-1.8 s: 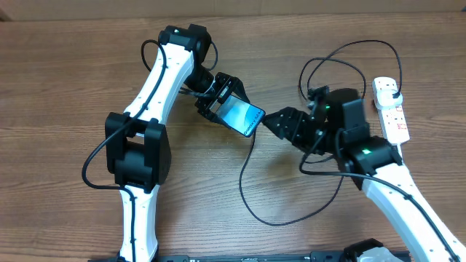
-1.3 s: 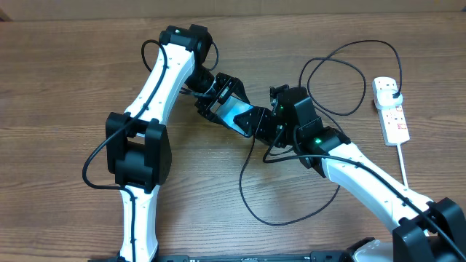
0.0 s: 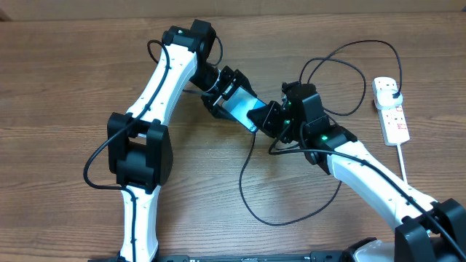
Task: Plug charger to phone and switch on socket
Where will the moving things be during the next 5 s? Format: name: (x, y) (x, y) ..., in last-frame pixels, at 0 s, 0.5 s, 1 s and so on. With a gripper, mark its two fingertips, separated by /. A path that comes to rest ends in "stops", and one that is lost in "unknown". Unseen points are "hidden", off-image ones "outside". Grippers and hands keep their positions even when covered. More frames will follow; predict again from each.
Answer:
Galaxy smartphone: (244, 108) (270, 96) (283, 78) (290, 67) (290, 56) (282, 46) (276, 47) (277, 44) stops
robot's left gripper: (236, 116)/(254, 95) (254, 94)/(268, 74) (267, 80)/(276, 55) (242, 69)/(246, 41) (246, 75)/(247, 54) (255, 58)/(259, 40) (268, 47)/(277, 26) (272, 39)/(280, 23) (273, 36)/(278, 26) (273, 33)/(278, 26) (273, 32)/(276, 26)
robot's right gripper: (252, 115)/(252, 115) (275, 103)/(275, 103) (286, 82)/(286, 82) (301, 78)/(301, 78) (288, 66)/(288, 66) (284, 57)/(284, 57) (274, 60)/(274, 60) (274, 56)/(274, 56) stops

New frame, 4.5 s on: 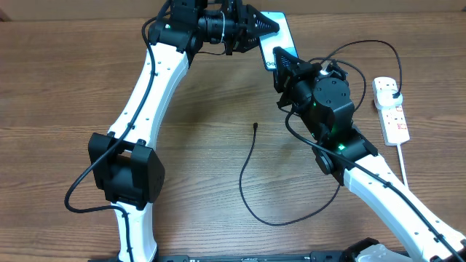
Galaxy smartphone: (278, 41) (277, 41) (274, 40) (256, 38) (229, 62) (224, 80) (228, 84) (226, 82) (224, 79) stops
robot's left gripper: (273, 33)/(278, 26) (273, 32)/(276, 26) (273, 30)/(274, 28) (262, 24)/(262, 23) (216, 50)/(217, 50) (222, 66)/(222, 66) (232, 73)/(232, 73) (227, 67)/(227, 67) stops
robot's right gripper: (274, 55)/(274, 55) (273, 55)/(273, 55) (273, 55)/(272, 56) (264, 56)/(261, 73) (280, 85)/(290, 102) (276, 121)/(290, 135) (268, 128)/(278, 137) (262, 126)/(268, 132) (256, 125)/(262, 132) (252, 128)/(255, 132) (251, 126)/(251, 126)

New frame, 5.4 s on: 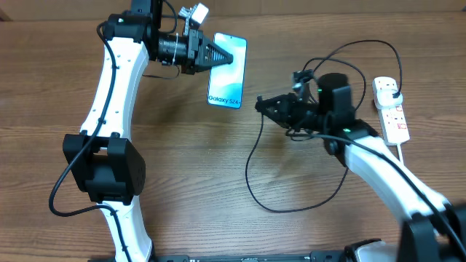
Galaxy smartphone: (227, 71) (231, 53) (247, 34) (256, 24) (261, 16) (261, 15) (260, 15) (259, 14) (259, 14) (262, 13) (265, 13)
black charger cable plug: (260, 101) (281, 99) (257, 92) (252, 79) (255, 65) (256, 65) (259, 62) (257, 62) (258, 62) (261, 60) (262, 60)
robot's left gripper: (232, 57)/(232, 57) (235, 40)/(235, 40) (250, 17)/(250, 17) outside outside outside outside outside outside outside outside
robot's right gripper: (259, 106)/(259, 106) (283, 108)/(283, 108) (247, 104)/(247, 104) (249, 83)/(249, 83) (250, 75)/(250, 75) (251, 74)/(251, 74) (257, 71)/(257, 71) (253, 71)/(253, 71) (257, 70)/(257, 70) stops

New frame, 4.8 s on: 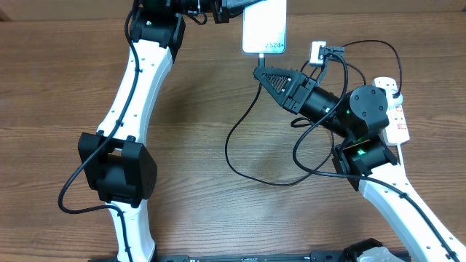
Galaxy smartphone: (265, 14) (266, 12) (268, 13) (270, 15) (271, 20) (273, 20) (273, 20) (273, 34) (256, 62) (239, 91) (224, 110)
black charger cable plug: (261, 60) (264, 59) (266, 58) (268, 59) (266, 65) (269, 64) (269, 64) (259, 82) (248, 105) (237, 127) (224, 144)
robot's left gripper: outside outside outside outside (275, 2)/(275, 2) (276, 0)/(276, 0) (276, 0)/(276, 0) (274, 15)/(274, 14) (247, 36)/(247, 36) (240, 78)/(240, 78) (225, 107)/(225, 107)
robot's right gripper: (258, 70)/(258, 70) (260, 68)/(260, 68) (263, 66)/(263, 66) (265, 67)/(265, 67) (261, 73)/(261, 73) (265, 71)/(265, 71) (265, 71)/(265, 71) (275, 60)/(276, 63) (270, 80)/(277, 89) (270, 111)/(282, 120) (271, 121)/(286, 129)

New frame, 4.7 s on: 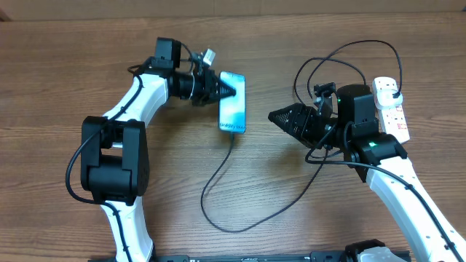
Galaxy smartphone: (232, 102) (219, 116) (213, 126) (212, 131) stops
black charger cable plug: (232, 136) (218, 149) (212, 158) (211, 162) stops
robot's left gripper: (234, 94)/(234, 94) (222, 110)/(222, 110) (216, 119)/(216, 119) (201, 125)/(213, 122) (179, 126)/(200, 123) (154, 46)/(192, 42) (147, 41)/(189, 37) stops
robot's right gripper: (271, 117)/(285, 126) (271, 121)/(286, 130) (272, 122)/(286, 130) (272, 124)/(287, 133) (278, 127)/(292, 134) (340, 110)/(340, 110) (420, 97)/(420, 97) (416, 100)/(416, 100) (415, 105)/(415, 105) (409, 107)/(409, 107) (405, 103)/(405, 103)

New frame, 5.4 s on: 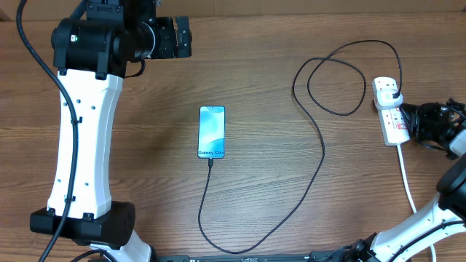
robot's right gripper: (403, 106)/(403, 106) (401, 107)/(401, 107) (400, 108)/(400, 108) (400, 109)/(400, 109) (397, 110)/(397, 110) (413, 121)/(413, 121) (450, 82)/(450, 82) (369, 106)/(369, 106) (346, 141)/(378, 146) (348, 136)/(383, 139) (330, 134)/(374, 119)

